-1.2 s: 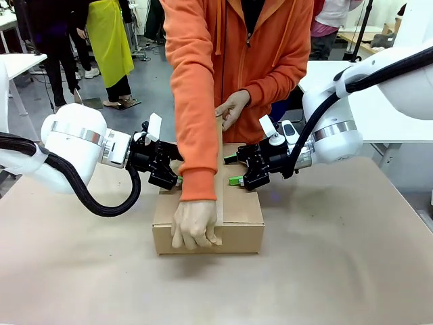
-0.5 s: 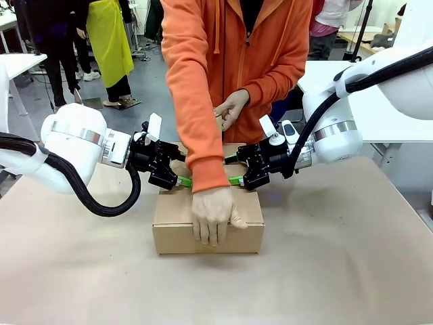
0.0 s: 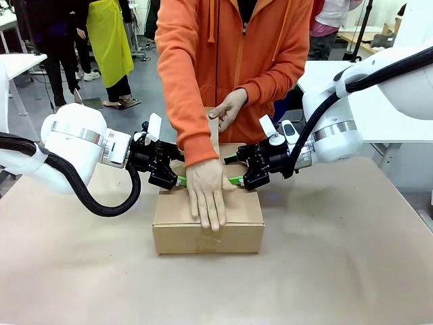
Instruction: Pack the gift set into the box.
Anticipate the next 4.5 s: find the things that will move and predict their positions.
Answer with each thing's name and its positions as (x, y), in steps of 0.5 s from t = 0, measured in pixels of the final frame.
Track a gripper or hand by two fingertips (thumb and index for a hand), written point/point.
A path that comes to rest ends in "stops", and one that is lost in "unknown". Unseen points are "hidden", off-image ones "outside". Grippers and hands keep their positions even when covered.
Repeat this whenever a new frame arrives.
brown packing tape roll: (210, 121) (211, 122) (212, 123) hidden hidden (234, 134) hidden hidden (275, 155) (271, 154)
hand on the left: (235, 189)/(223, 225) (230, 158)/(219, 191) (231, 136)/(218, 169) (230, 137)/(217, 168) (224, 138)/(213, 159) (218, 140)/(210, 151) outside outside outside outside
hand on the right: (209, 116)/(219, 131) (210, 119)/(220, 133) (211, 113)/(218, 128) (214, 121)/(218, 133) (219, 125)/(226, 137) (225, 130)/(235, 141) (239, 137)/(248, 146) (259, 145)/(263, 153) (264, 154)/(270, 157) (258, 154)/(265, 156)
robot's left gripper: (191, 184)/(193, 161) (191, 184)/(193, 161) (191, 184)/(193, 161) (191, 184)/(193, 162) (191, 184)/(193, 161) (191, 184)/(193, 161) (191, 184)/(193, 161) (191, 183)/(192, 160) (114, 161)/(119, 134) (96, 162)/(100, 135)
robot's right gripper: (224, 163)/(227, 182) (225, 163)/(228, 182) (225, 163)/(228, 182) (225, 163)/(228, 182) (225, 163)/(228, 182) (224, 162)/(227, 182) (224, 162)/(227, 182) (225, 162)/(228, 181) (297, 119)/(296, 137) (312, 119)/(309, 136)

